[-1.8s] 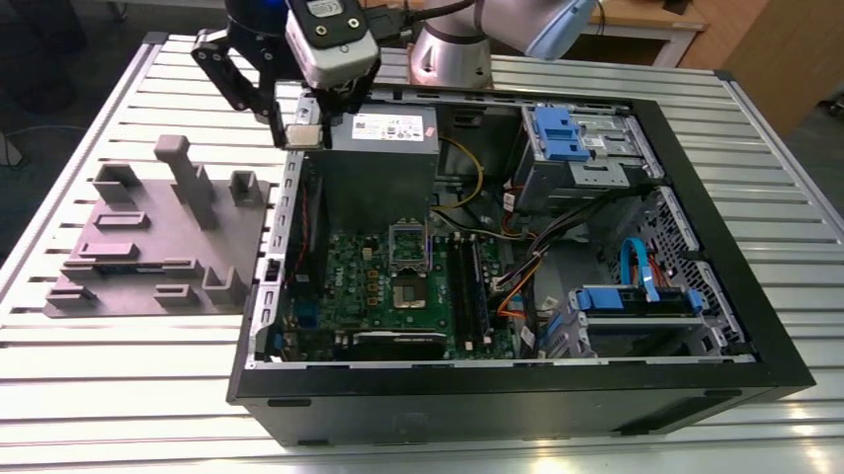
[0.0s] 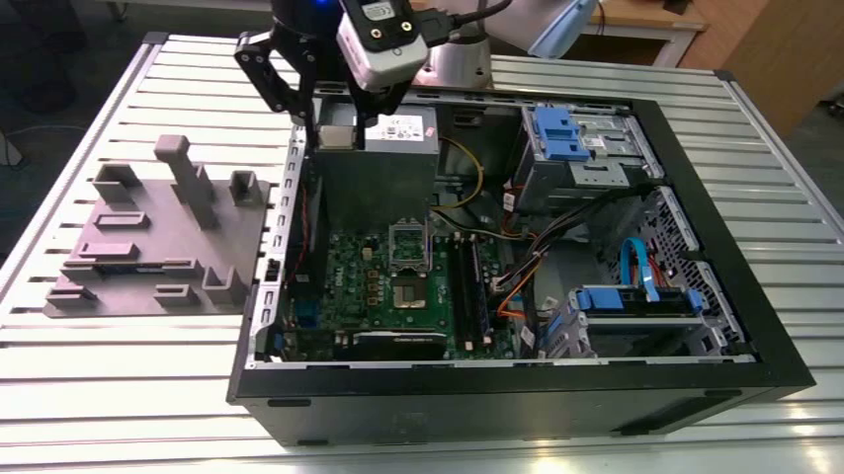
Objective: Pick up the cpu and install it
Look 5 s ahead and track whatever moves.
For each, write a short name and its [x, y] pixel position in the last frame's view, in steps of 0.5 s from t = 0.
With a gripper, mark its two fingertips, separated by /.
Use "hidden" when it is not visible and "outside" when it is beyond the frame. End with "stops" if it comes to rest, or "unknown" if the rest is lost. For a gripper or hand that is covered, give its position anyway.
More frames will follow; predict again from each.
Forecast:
silver square CPU chip: [336, 137] [345, 138] [353, 138] [360, 138] [361, 138] [359, 138] [361, 139] stops
gripper: [359, 147]/[318, 147] [366, 148]/[326, 147] [375, 148]/[334, 147] [382, 148]/[342, 148] [381, 148]/[341, 148] [380, 148]/[340, 148] [381, 149]/[340, 149] [381, 149]/[340, 149] [387, 150]/[347, 150] stops

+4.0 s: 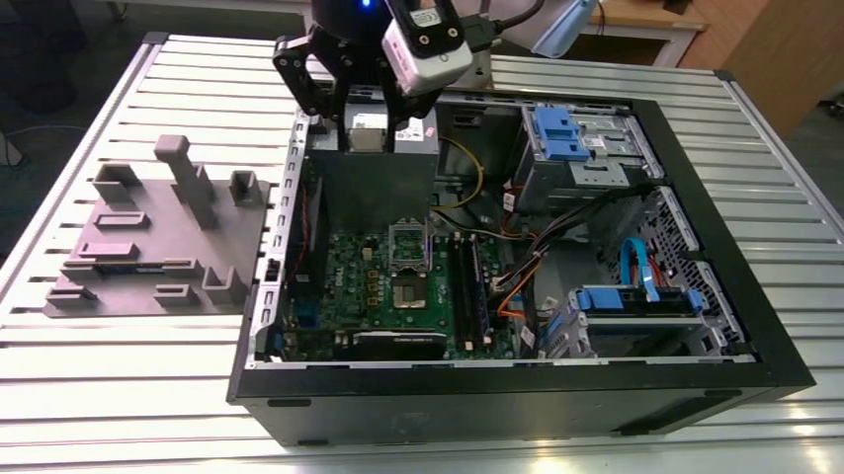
silver square CPU chip: [367, 140] [367, 140] [367, 140] [368, 140] [371, 146] [375, 153] [378, 160] [382, 166] [384, 169] [388, 174] [393, 180]
gripper: [387, 150]/[347, 150] [388, 150]/[348, 150] [389, 150]/[349, 150] [389, 150]/[349, 150] [391, 151]/[351, 150] [395, 154]/[355, 153] [399, 162]/[359, 161] [403, 177]/[363, 176] [406, 179]/[366, 178] [406, 185]/[366, 184] [411, 192]/[371, 191]

